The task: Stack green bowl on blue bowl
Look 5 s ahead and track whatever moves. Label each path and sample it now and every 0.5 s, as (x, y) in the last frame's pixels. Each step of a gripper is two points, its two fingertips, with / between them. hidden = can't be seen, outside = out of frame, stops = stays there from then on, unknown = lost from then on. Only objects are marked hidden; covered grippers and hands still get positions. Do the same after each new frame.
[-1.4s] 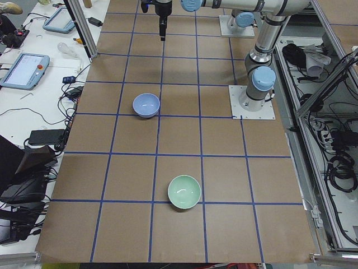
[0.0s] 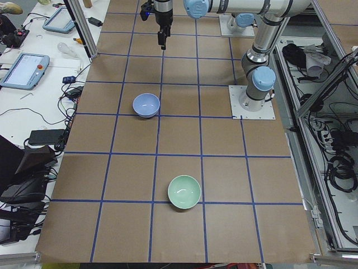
green bowl: (185, 192) (185, 192) (185, 192) (185, 192) (185, 192) (185, 192) (185, 192) (185, 192) (183, 193) (181, 193) (175, 187)
black two-finger gripper: (163, 49)/(166, 38) (166, 90)/(175, 79) (168, 131)/(185, 120) (173, 159)/(193, 151) (179, 176)/(200, 173) (186, 193)/(206, 194) (189, 194)/(203, 194) (192, 194)/(199, 194) (193, 195)/(198, 195) (193, 195)/(197, 196) (189, 190)/(192, 191)

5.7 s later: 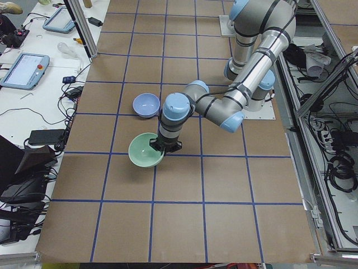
green bowl: (146, 150) (133, 113) (127, 89) (135, 93) (142, 97) (144, 100) (146, 102) stops
black two-finger gripper: (162, 154)/(165, 155) (148, 116)/(151, 117) (141, 92)/(144, 93) (148, 96)/(151, 97) (154, 100)/(157, 101) (152, 102)/(160, 103) (151, 103)/(162, 105) (150, 92)/(165, 92) (149, 79)/(168, 75) (157, 58)/(169, 48) (166, 47)/(170, 35)

